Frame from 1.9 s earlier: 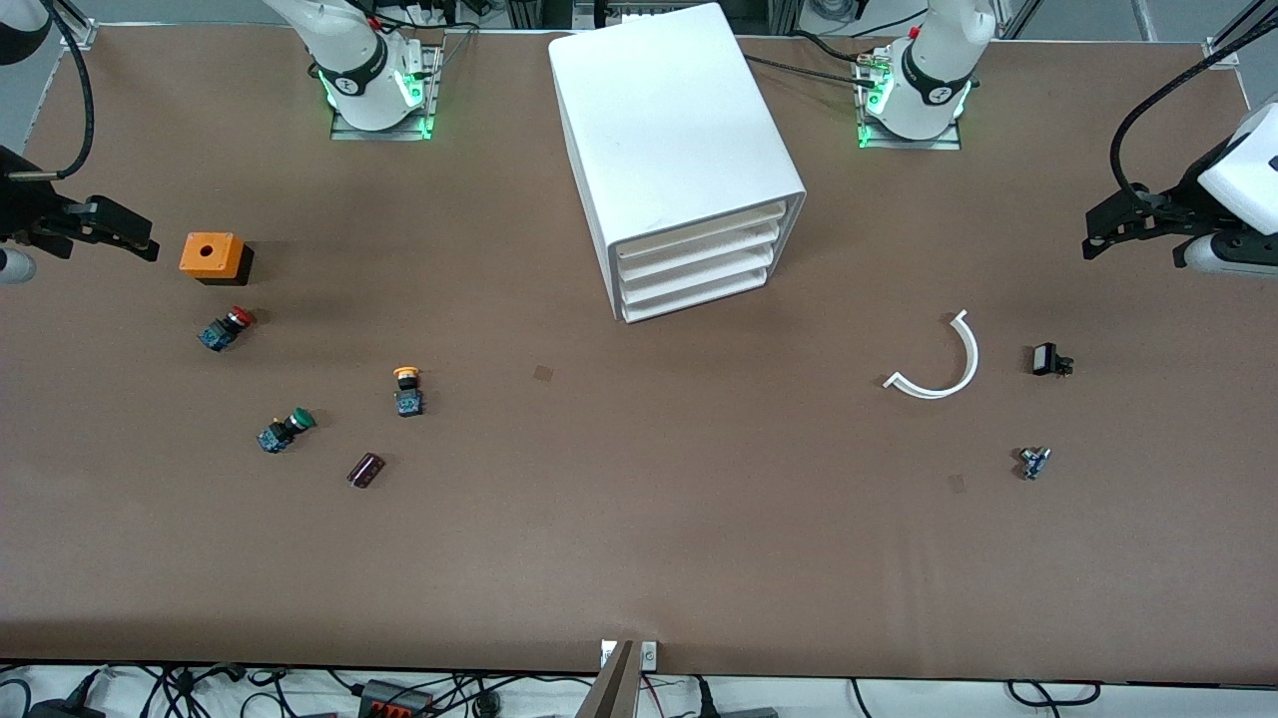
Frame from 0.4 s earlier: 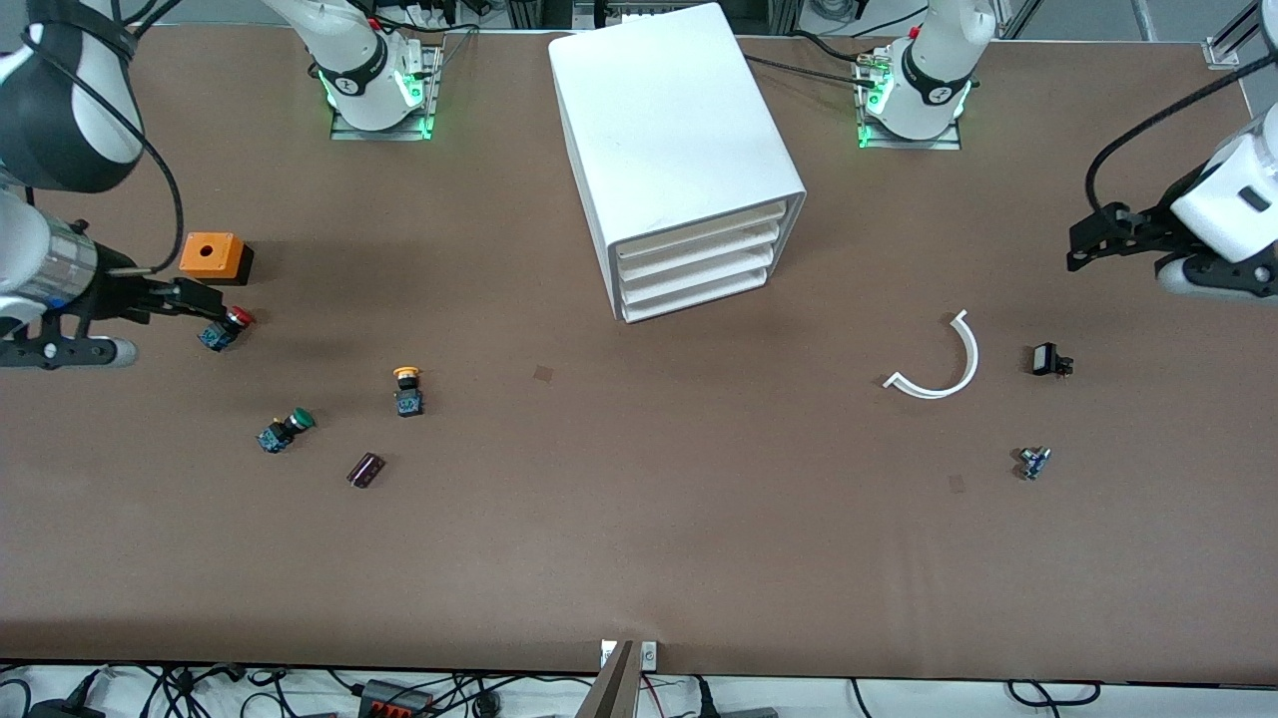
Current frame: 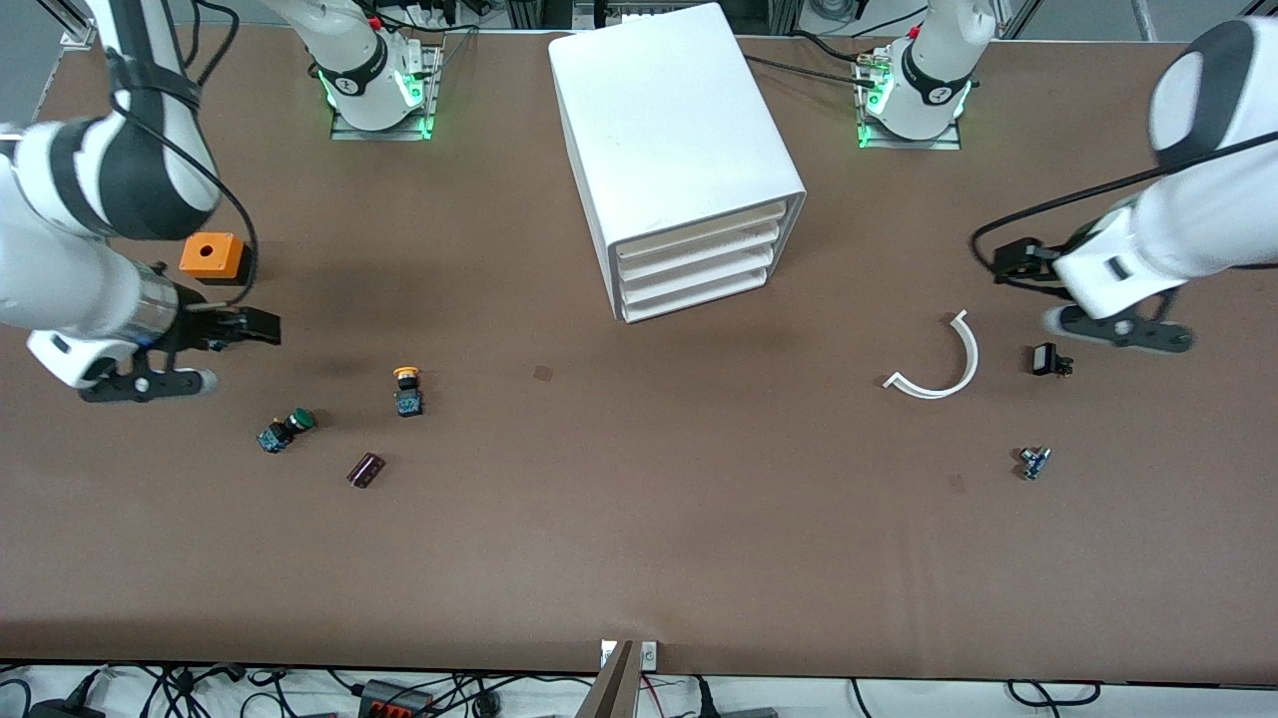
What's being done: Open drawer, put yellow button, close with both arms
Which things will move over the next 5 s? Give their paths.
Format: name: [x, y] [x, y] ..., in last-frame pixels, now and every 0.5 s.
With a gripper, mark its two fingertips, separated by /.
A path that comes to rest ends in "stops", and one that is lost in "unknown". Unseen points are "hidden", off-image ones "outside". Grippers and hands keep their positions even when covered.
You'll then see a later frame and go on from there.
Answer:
white cabinet drawer: [673, 144] [673, 144] [673, 144] [673, 144] [673, 144] [673, 144] [673, 144] [674, 146] [686, 184] [699, 221] [706, 241]
robot's left gripper: [1002, 277]/[1075, 290] [880, 268]/[937, 290] [801, 272]/[829, 308] [748, 259]/[754, 292] [739, 237]/[737, 263] [724, 223]/[719, 244] [723, 219]/[720, 227] [725, 221]/[723, 226] [737, 257]/[736, 262] [746, 303]/[746, 308] [750, 316]/[750, 326]
robot's right gripper: [205, 341]/[272, 337] [274, 370]/[334, 361] [318, 389]/[374, 379] [355, 398]/[407, 387] [378, 405]/[428, 393] [394, 403]/[419, 397] [381, 416]/[404, 410] [395, 417]/[421, 407] [427, 418]/[455, 406] [450, 416]/[479, 402] [524, 379]/[554, 368]

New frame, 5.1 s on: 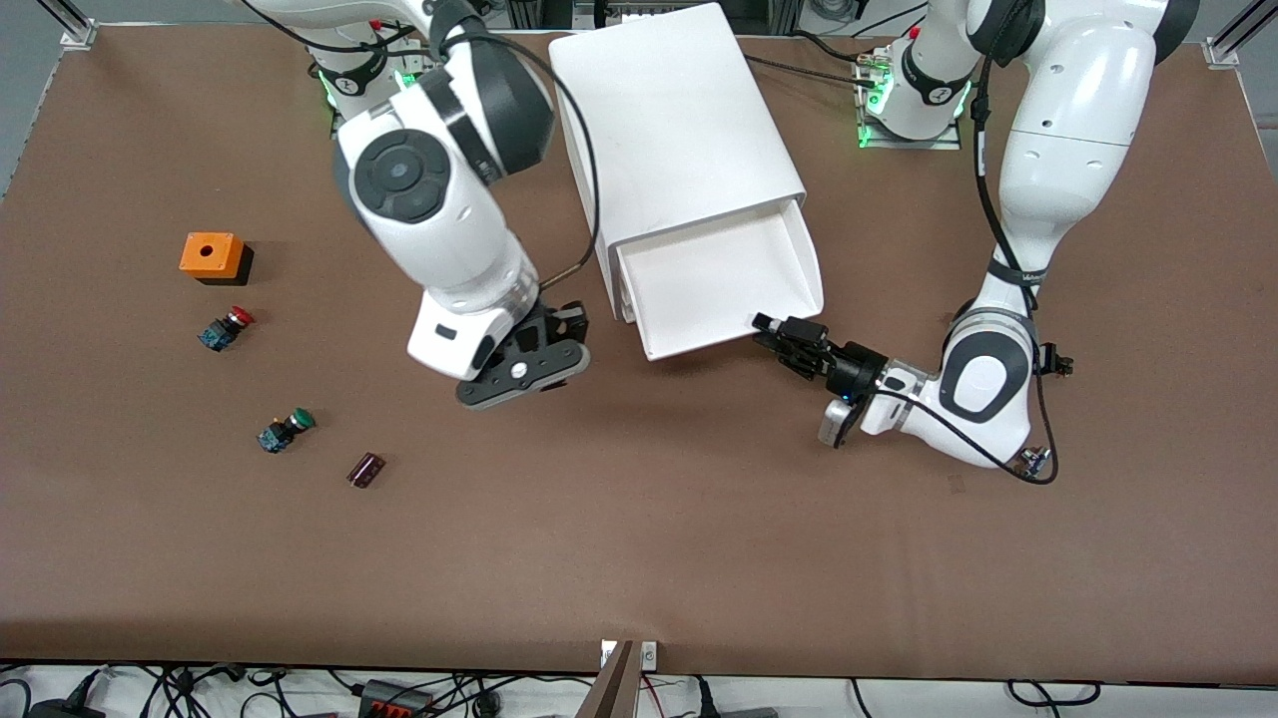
robot's left gripper: [753, 319]/[753, 331] [797, 337]/[809, 357] [860, 321]/[904, 339] [862, 326]/[927, 326] [870, 339]/[934, 335] [873, 337]/[937, 333] [889, 346]/[954, 340] [873, 365]/[938, 361] [803, 384]/[865, 381] [765, 384]/[825, 381] [732, 364]/[790, 358]
robot's right gripper: [533, 374]/[562, 363] [619, 333]/[648, 322] [672, 303]/[700, 294] [692, 301]/[719, 293] [698, 298]/[724, 290] [691, 296]/[727, 287] [666, 293]/[730, 282] [530, 325]/[602, 325] [359, 371]/[429, 377] [223, 401]/[292, 404] [137, 377]/[209, 383]

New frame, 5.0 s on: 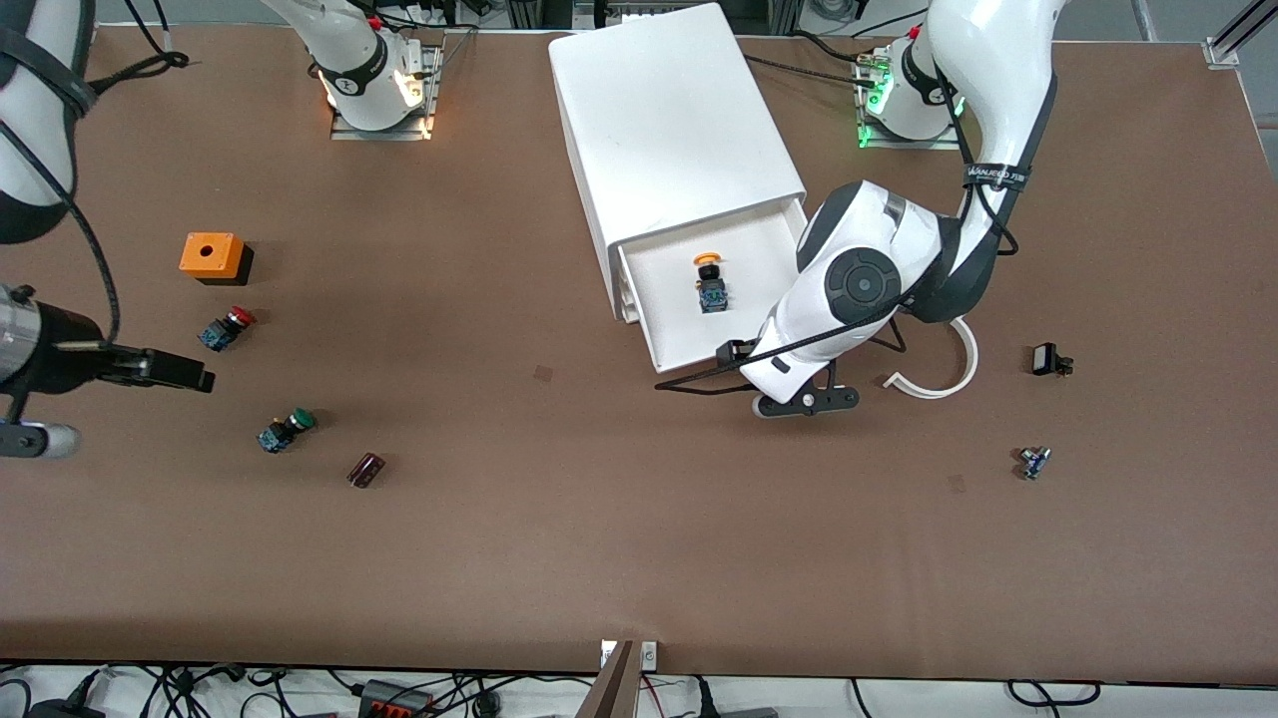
yellow push button: [711, 283] [701, 260] [691, 238] [683, 215] hidden hidden hidden hidden hidden hidden hidden
white cabinet drawer: [713, 255] [704, 232] [695, 208] [686, 185] [677, 157] [674, 146] stops
robot's left gripper: [732, 364]/[790, 358] [725, 344]/[783, 338] [712, 313]/[768, 304] [700, 292]/[755, 277] [689, 268]/[744, 253] [683, 254]/[737, 239] [701, 274]/[758, 261] [855, 324]/[925, 325] [1005, 296]/[1088, 312] [1078, 273]/[1167, 283] [1069, 248]/[1151, 256]
robot's right gripper: [138, 378]/[210, 384] [47, 337]/[130, 341] [37, 307]/[120, 309] [51, 287]/[133, 290] [75, 262]/[153, 265] [70, 257]/[149, 260] [71, 246]/[149, 250] [74, 244]/[152, 248] [68, 256]/[147, 259] stops

